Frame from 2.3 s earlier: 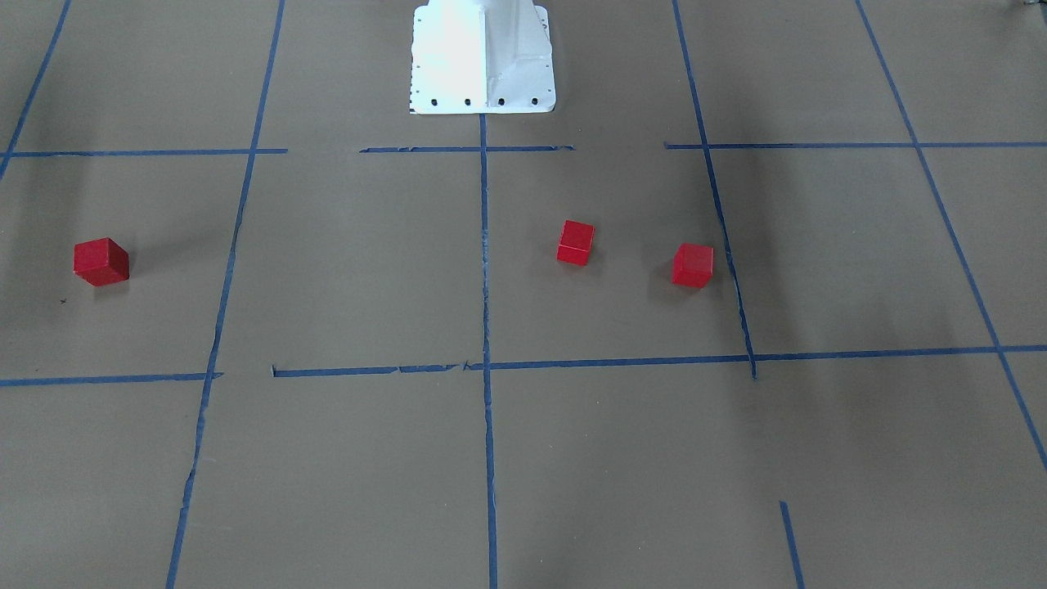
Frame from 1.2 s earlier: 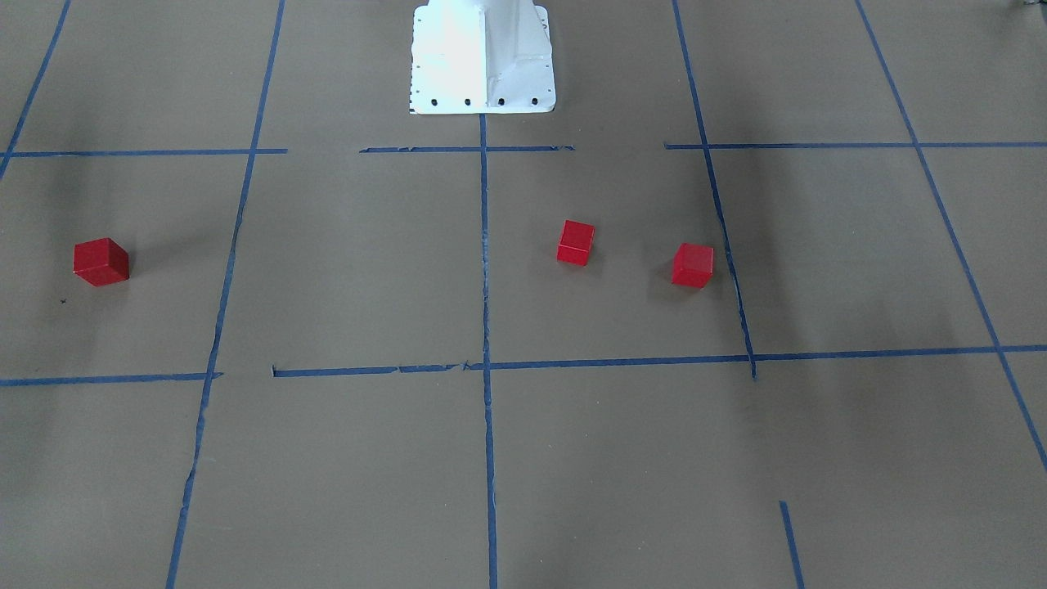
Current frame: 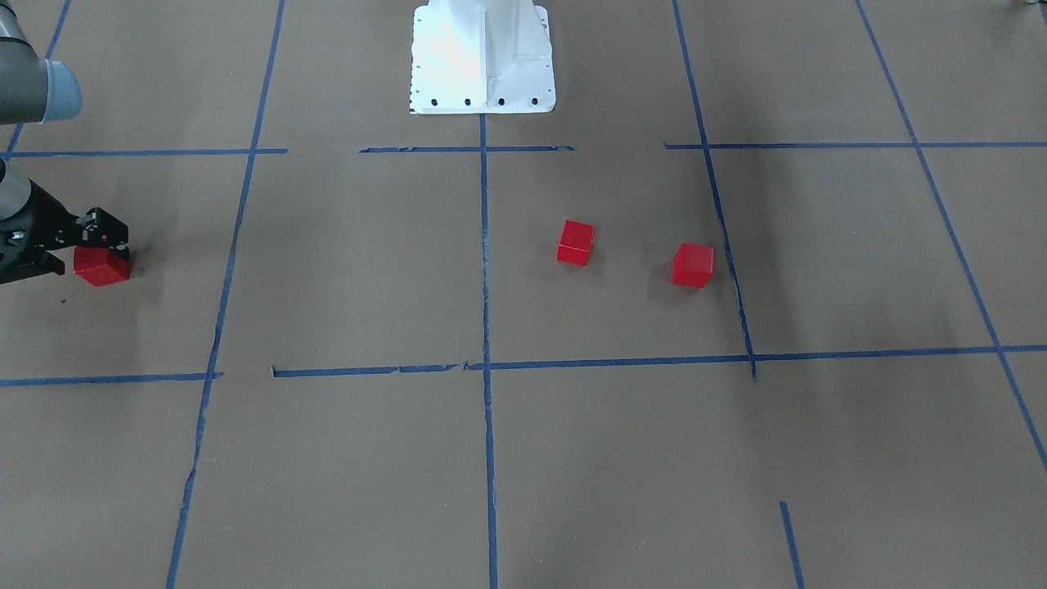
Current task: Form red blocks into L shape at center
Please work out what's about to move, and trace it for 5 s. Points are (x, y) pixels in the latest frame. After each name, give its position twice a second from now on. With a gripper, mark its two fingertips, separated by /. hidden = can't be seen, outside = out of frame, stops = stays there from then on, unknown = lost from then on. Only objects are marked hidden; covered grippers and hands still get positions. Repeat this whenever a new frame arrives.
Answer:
red cube: (101, 262) (106, 264) (110, 267) (232, 267) (354, 267) (417, 262) (452, 254) (486, 247) stops
robot's right gripper: (126, 259)/(66, 272) (128, 262)/(73, 274) (138, 267)/(104, 275) (240, 279)/(206, 286) (377, 275)/(343, 277) (474, 265)/(441, 266) (499, 253)/(467, 253) (504, 252)/(473, 251) (502, 254)/(470, 253) (509, 253)/(465, 253) (512, 260)/(454, 261)

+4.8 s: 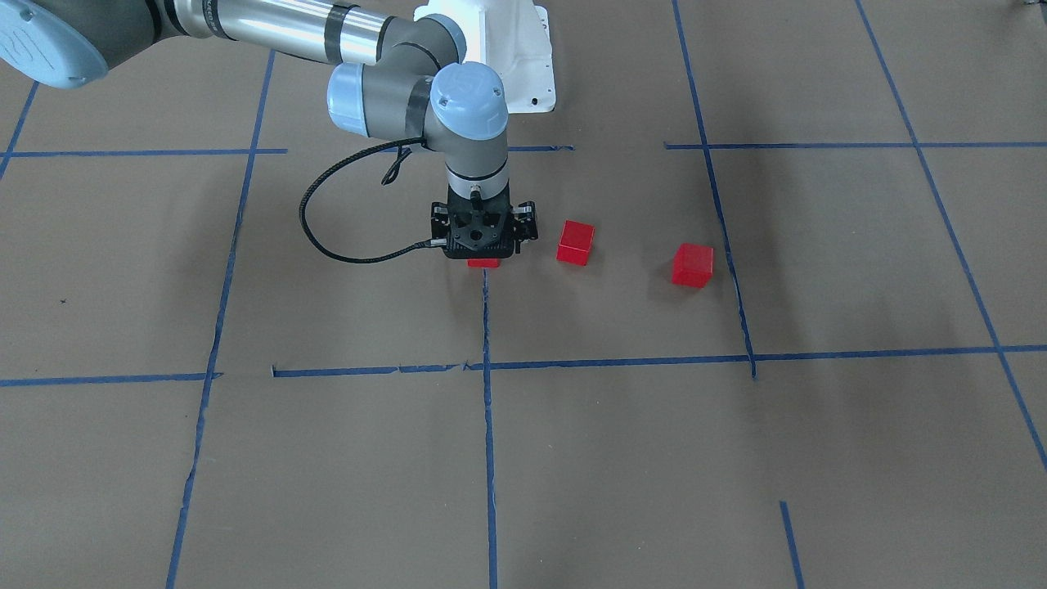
robot's left gripper: outside outside outside outside/(1036, 218) (1014, 245)/(946, 226) (810, 237)/(752, 212) (661, 236)/(605, 221) (611, 241)/(556, 232) (601, 252)/(548, 246) (594, 254)/(546, 248) (579, 259)/(547, 255)
robot's right gripper: (517, 253)/(461, 253) (465, 292)/(401, 294) (274, 358)/(201, 367) (49, 316)/outside outside outside stops

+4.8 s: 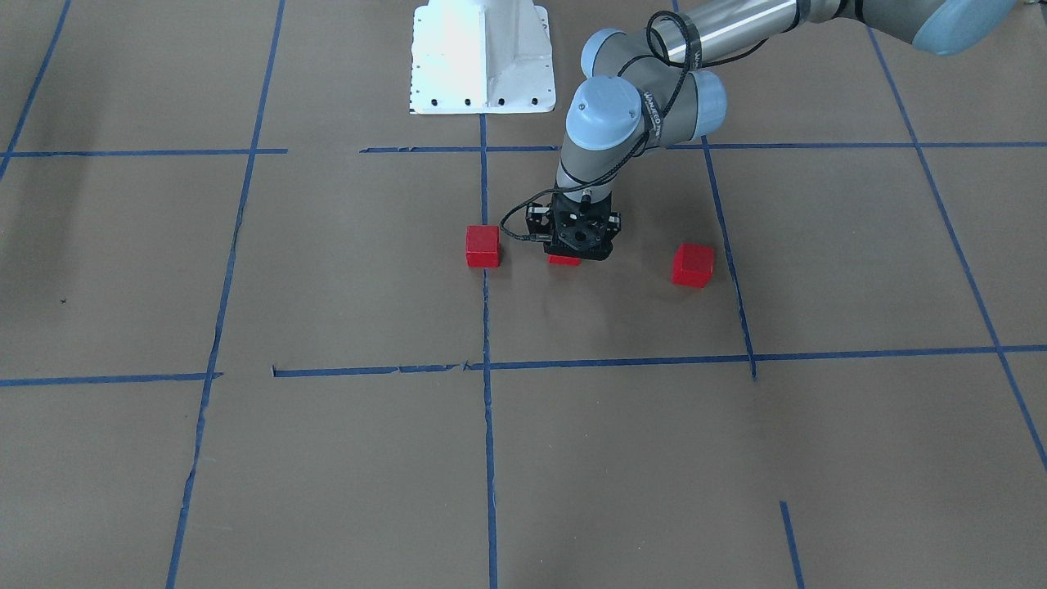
robot's left gripper: (579, 256)/(548, 252) (581, 269)/(548, 267) (543, 301)/(510, 302) (507, 302)/(474, 302) (499, 295)/(466, 295) (499, 294)/(466, 294) stops

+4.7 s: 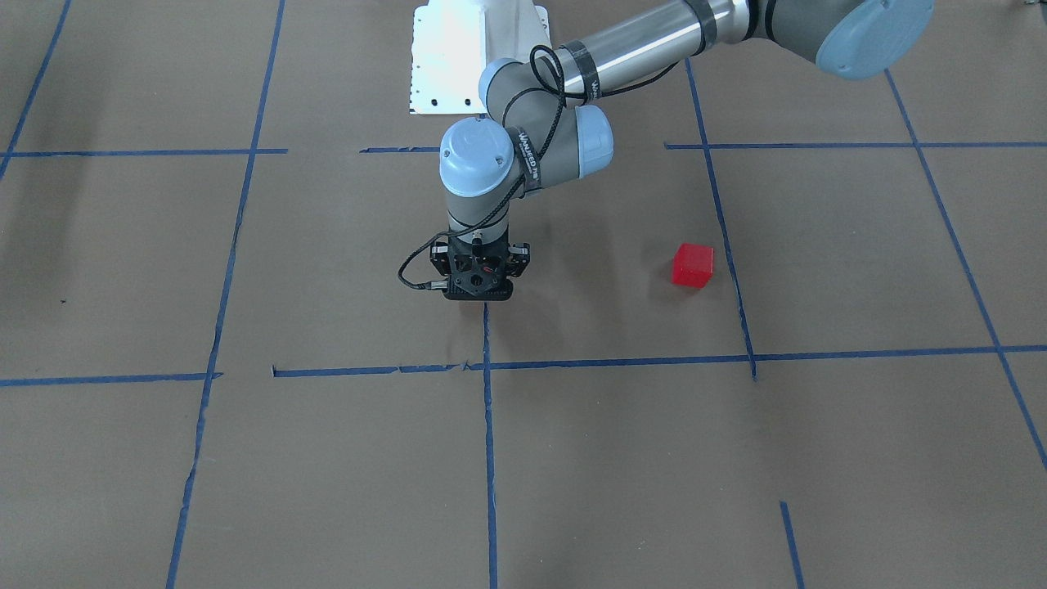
robot's left gripper: (497, 287)/(464, 287) (497, 287)/(465, 286) (498, 286)/(465, 286) (497, 286)/(465, 285) (497, 285)/(465, 285) (501, 284)/(463, 284) (504, 275)/(454, 273) (564, 252)/(504, 245) (670, 264)/(611, 249) (715, 277)/(657, 262) (735, 272)/(677, 263)

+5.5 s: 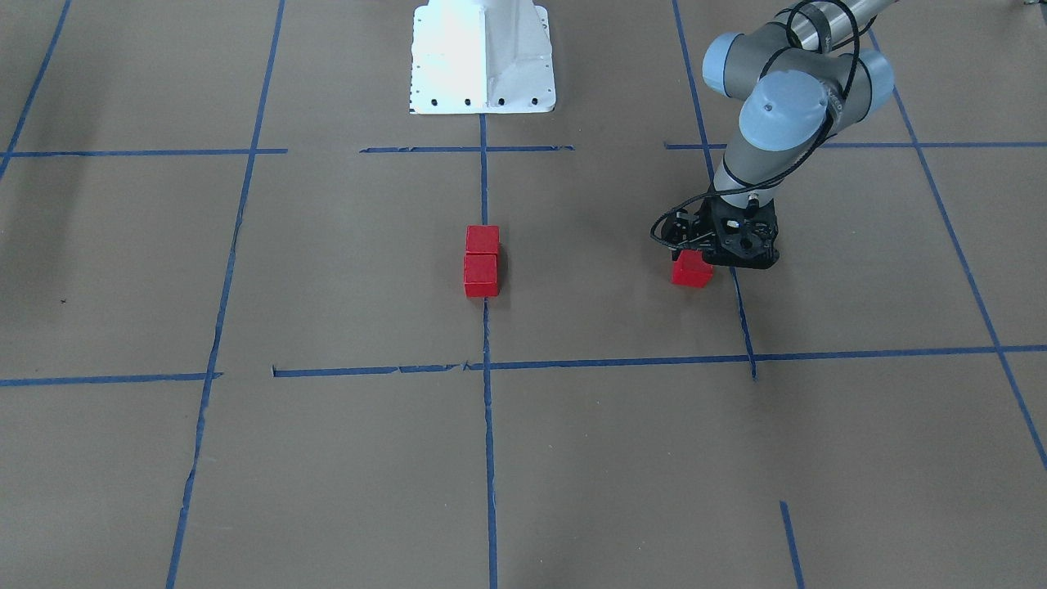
red cube: (692, 265) (692, 265) (688, 265) (681, 266) (675, 267) (643, 268) (605, 269) (570, 269) (535, 270) (520, 271) (515, 273)
robot's left gripper: (734, 264)/(677, 259) (724, 274)/(668, 269) (717, 279)/(663, 273) (705, 281)/(669, 277) (687, 278)/(655, 277) (657, 276)/(633, 293) (600, 254)/(590, 281) (546, 261)/(544, 291) (535, 266)/(535, 296) (525, 265)/(525, 295) (522, 267)/(523, 296)

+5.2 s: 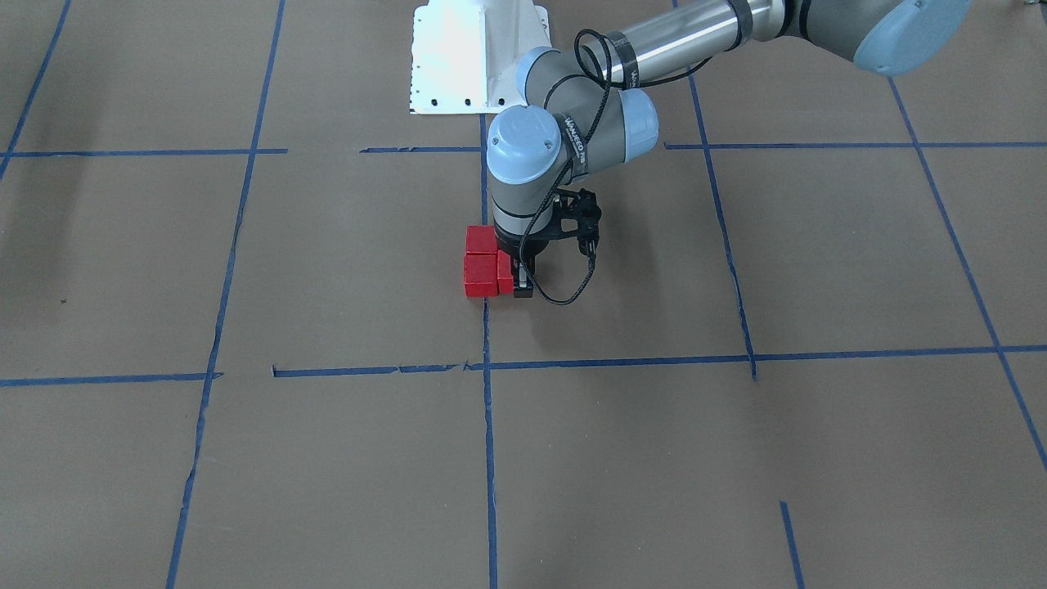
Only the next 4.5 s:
robot's left gripper: (521, 267)/(522, 296) (522, 267)/(523, 296) (520, 270)/(521, 299) (520, 273)/(521, 302) (520, 260)/(521, 309) (532, 227)/(523, 276) (619, 182)/(586, 220) (781, 203)/(724, 217) (982, 217)/(914, 213) outside

